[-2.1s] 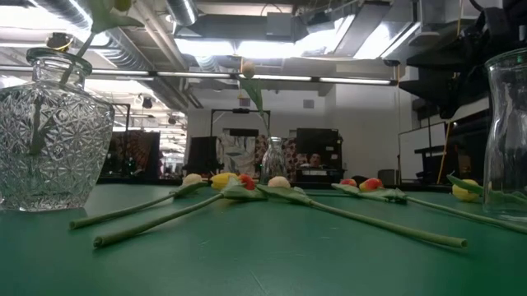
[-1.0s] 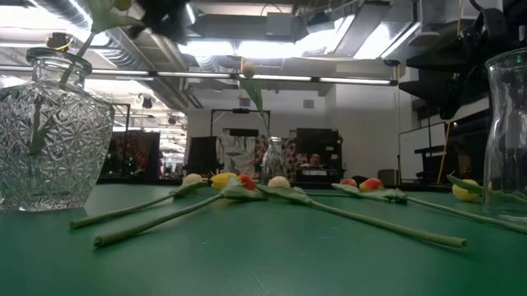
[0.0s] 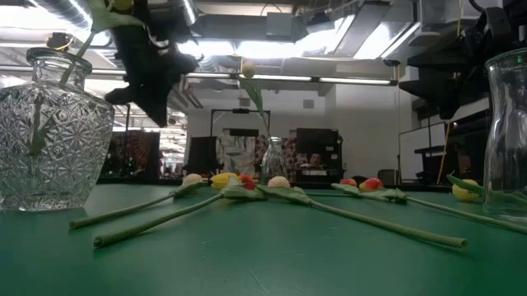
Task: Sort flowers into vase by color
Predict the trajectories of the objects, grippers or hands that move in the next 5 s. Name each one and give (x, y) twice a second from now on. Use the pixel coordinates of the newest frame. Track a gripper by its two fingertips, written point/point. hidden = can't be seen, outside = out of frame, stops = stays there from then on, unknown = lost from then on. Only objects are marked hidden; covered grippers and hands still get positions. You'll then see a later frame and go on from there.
yellow tulip: (72, 67) (70, 66) (64, 66) (58, 66) (63, 66) stops
robot's left gripper: (163, 125)/(164, 125) (181, 100)/(182, 100) (205, 43)/(206, 42) (216, 12)/(216, 10) (219, 21)/(219, 20) (158, 101)/(158, 101) (173, 124)/(174, 124) (183, 146)/(183, 146) (187, 167)/(187, 167) (184, 166)/(185, 165) (178, 169)/(189, 162)
robot's right gripper: (404, 57)/(398, 80) (404, 58)/(398, 81) (404, 59)/(398, 82) (404, 62)/(398, 84) (404, 66)/(399, 88) (404, 66)/(399, 88) (404, 66)/(399, 88) (404, 66)/(399, 88) (405, 69)/(399, 91) (405, 76)/(400, 97) (405, 77)/(400, 98)

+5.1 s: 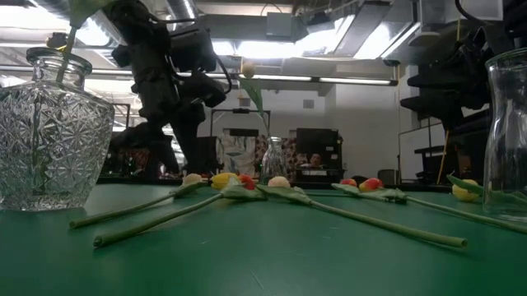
pale peach tulip: (150, 203) (150, 203) (150, 203) (151, 203) (151, 203) (139, 202) (142, 197) (158, 184) (188, 151) (239, 109) (272, 57)
yellow tulip: (292, 190) (292, 190) (292, 190) (292, 190) (292, 190) (292, 190) (299, 190) (312, 188) (316, 189) stops
robot's left gripper: (177, 170)/(191, 163) (179, 171)/(196, 163) (174, 180)/(192, 173) (166, 193)/(186, 186) (173, 193)/(191, 187) (181, 191)/(186, 189) (194, 186)/(194, 186) (205, 173)/(205, 173) (223, 143)/(223, 143) (255, 88)/(255, 88) (265, 25)/(265, 25)

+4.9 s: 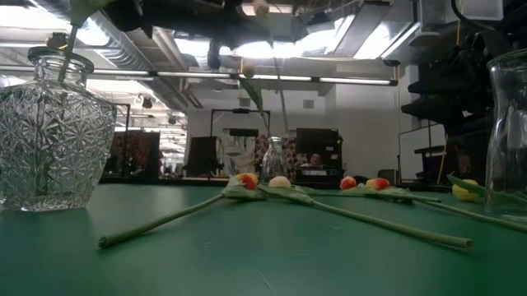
pale peach tulip: (273, 58) (268, 55) (264, 54) (269, 69) (266, 82) (262, 99) (260, 100) stops
robot's left gripper: (267, 34)/(267, 34) (261, 18)/(261, 18) (260, 25)/(260, 25) (265, 40)/(265, 40) (260, 58)/(263, 55) (258, 69)/(265, 63) (249, 62)/(258, 54) (243, 67)/(251, 59) (233, 86)/(244, 80) (234, 90)/(245, 82) (219, 95)/(230, 89)
robot's right gripper: (406, 84)/(401, 104) (405, 85)/(401, 105) (405, 85)/(401, 105) (405, 85)/(401, 105) (405, 85)/(401, 105) (405, 85)/(401, 105) (402, 75)/(399, 98) (401, 52)/(398, 77) (402, 55)/(399, 78) (393, 67)/(395, 89) (339, 70)/(349, 89)

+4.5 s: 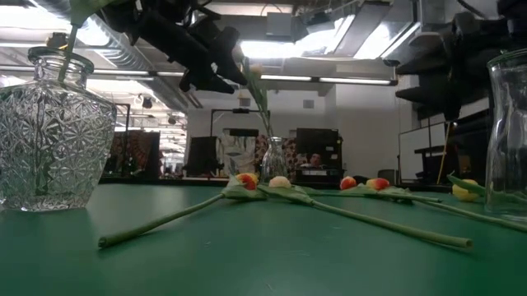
pale peach tulip: (348, 213) (348, 213) (348, 213) (348, 213) (348, 212) (351, 211) (359, 203) (356, 193) (337, 135) (316, 66) (301, 30)
red-orange tulip: (190, 210) (190, 210) (190, 210) (190, 210) (190, 210) (190, 210) (190, 210) (180, 207) (169, 207) (159, 207) (153, 207)
robot's left gripper: (234, 90)/(245, 82) (219, 95)/(230, 89) (203, 89)/(214, 82) (203, 89)/(214, 81) (203, 90)/(214, 82) (203, 90)/(214, 82) (203, 90)/(214, 81) (203, 90)/(215, 81) (202, 90)/(215, 81) (208, 82)/(219, 71) (204, 31)/(212, 18)
robot's right gripper: (393, 67)/(395, 89) (339, 70)/(349, 89) (297, 132)/(316, 146) (283, 160)/(305, 171) (277, 179)/(299, 188) (280, 183)/(295, 188) (282, 188)/(288, 190) (271, 176)/(272, 176) (246, 122)/(246, 122) (266, 21)/(267, 22) outside

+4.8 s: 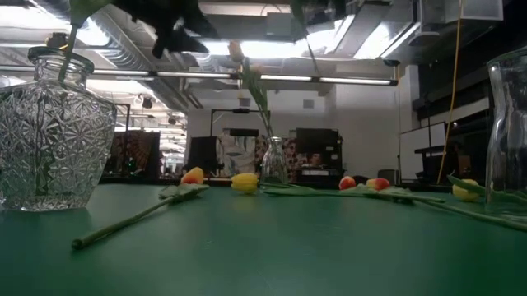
pale peach tulip: (303, 25) (297, 38) (291, 51) (284, 66) (273, 86) (264, 100) stops
robot's left gripper: (210, 52)/(219, 40) (200, 22)/(206, 8) (199, 24)/(206, 10) (199, 25)/(206, 11) (199, 24)/(206, 10) (198, 30)/(205, 16) (197, 34)/(204, 21) (196, 37)/(203, 24) stops
robot's right gripper: outside outside outside/(304, 1) (291, 20)/(291, 20) (281, 44)/(285, 50) (286, 45)/(294, 56) (327, 69)/(337, 76) (353, 111)/(368, 114) (375, 128)/(391, 129) (396, 139)/(412, 137) (388, 136)/(404, 136)

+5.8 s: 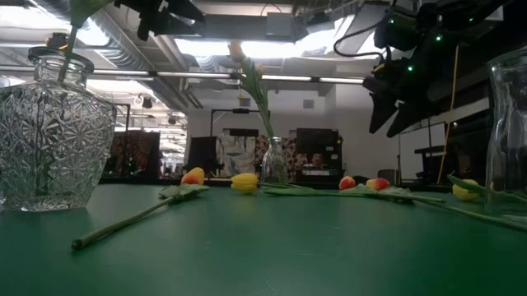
robot's left gripper: (195, 32)/(203, 21) (189, 37)/(199, 28) (188, 38)/(198, 30) (188, 38)/(198, 29) (188, 38)/(198, 29) (186, 44)/(196, 36) (186, 44)/(196, 37) (183, 46)/(193, 40) (181, 50)/(192, 44) stops
robot's right gripper: (369, 127)/(387, 131) (362, 122)/(378, 128) (361, 121)/(377, 127) (359, 120)/(376, 126) (359, 120)/(376, 126) (359, 123)/(376, 128) (349, 120)/(363, 128) (329, 107)/(339, 117) (296, 129)/(303, 132) (295, 162)/(299, 162) (300, 187)/(302, 185)

